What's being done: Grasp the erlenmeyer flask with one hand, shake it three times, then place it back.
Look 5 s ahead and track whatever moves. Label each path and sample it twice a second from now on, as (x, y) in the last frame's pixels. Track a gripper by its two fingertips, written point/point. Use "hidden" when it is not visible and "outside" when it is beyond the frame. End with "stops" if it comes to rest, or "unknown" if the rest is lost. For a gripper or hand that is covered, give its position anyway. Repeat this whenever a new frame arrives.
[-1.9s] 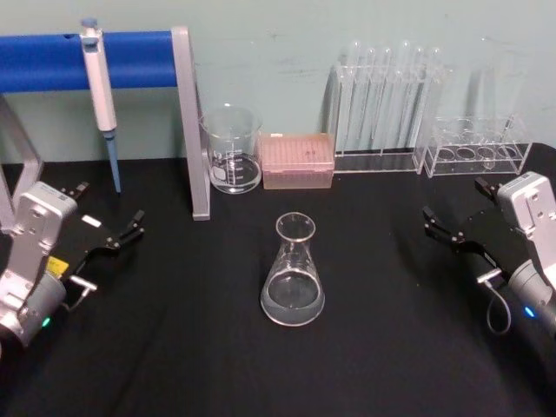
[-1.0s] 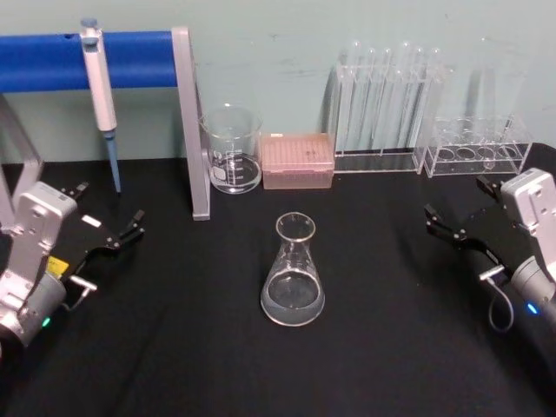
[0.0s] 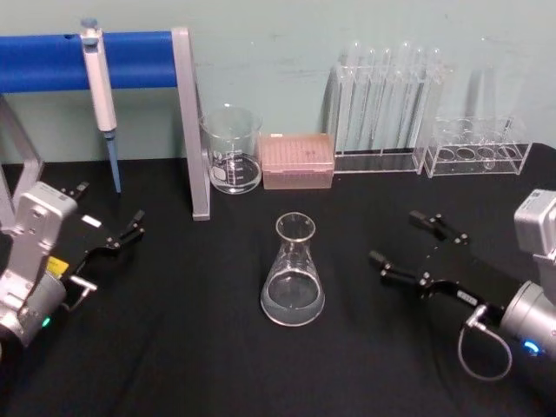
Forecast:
robot's right gripper: (376, 257)/(414, 219) (336, 282)/(367, 236) (318, 278)/(347, 233) (303, 273)/(330, 230) (290, 269)/(315, 227) (281, 265)/(306, 224) (276, 262)/(301, 221) (276, 261)/(301, 221) stops

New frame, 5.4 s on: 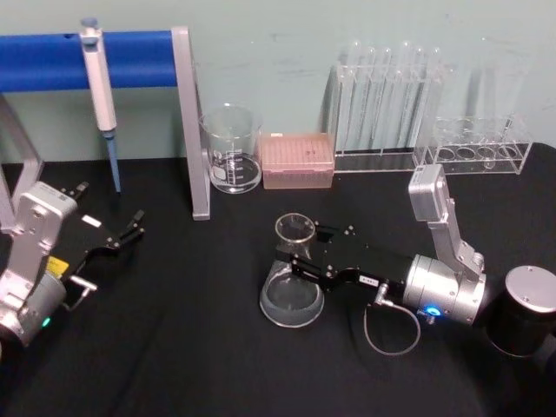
glass erlenmeyer flask: (293, 276) (293, 276) (294, 272) (306, 220) (322, 180) (337, 169) (302, 184) (249, 210) (252, 208) (331, 172) (404, 163)
robot's right gripper: (282, 250)/(294, 231) (282, 249)/(294, 231) (284, 245)/(296, 226) (298, 191)/(312, 173) (319, 142)/(337, 127) (340, 133)/(361, 120) (307, 146)/(326, 131) (228, 186)/(243, 164) (237, 183)/(253, 162) (330, 139)/(351, 125) (405, 129)/(428, 119)

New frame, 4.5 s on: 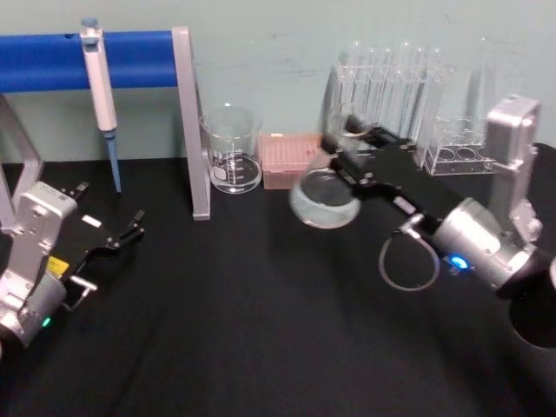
glass erlenmeyer flask: (331, 172) (404, 163) (346, 178) (284, 203) (266, 209) (301, 195) (351, 180) (400, 164) (314, 187) (281, 209) (281, 231)
robot's right gripper: (330, 139)/(351, 125) (405, 129)/(428, 119) (355, 139)/(376, 127) (264, 176)/(280, 158) (253, 182)/(269, 163) (327, 143)/(346, 128) (421, 125)/(444, 115) (394, 131)/(415, 120) (307, 155)/(325, 140) (273, 179)/(289, 161) (273, 196)/(287, 177)

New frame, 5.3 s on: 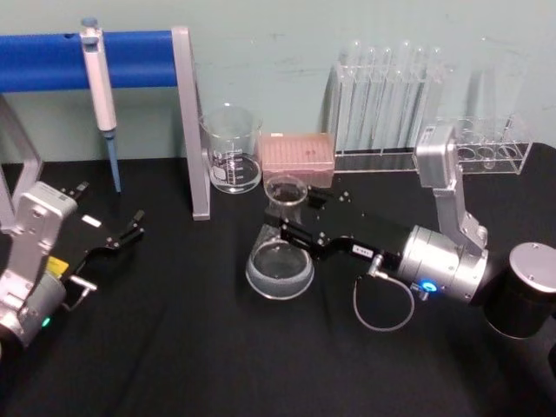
glass erlenmeyer flask: (281, 243) (277, 264) (272, 277) (269, 283) (270, 286) stops
robot's right gripper: (272, 216)/(284, 197) (265, 237)/(277, 218) (259, 251)/(270, 231) (256, 257)/(267, 237) (257, 258)/(267, 240) (257, 258)/(268, 240) (258, 258)/(268, 240) (253, 266)/(271, 234) (252, 271)/(275, 230) (253, 272)/(276, 230) (275, 279)/(298, 238)

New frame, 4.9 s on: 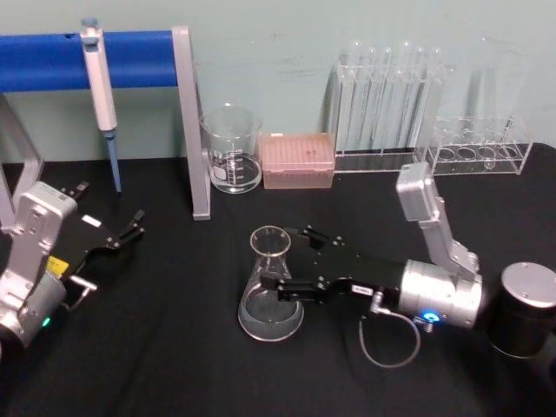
robot's right gripper: (268, 278)/(290, 236) (322, 270)/(346, 234) (361, 164)/(399, 142) (349, 174)/(393, 154) (342, 207)/(385, 188) (340, 220)/(382, 202) stops

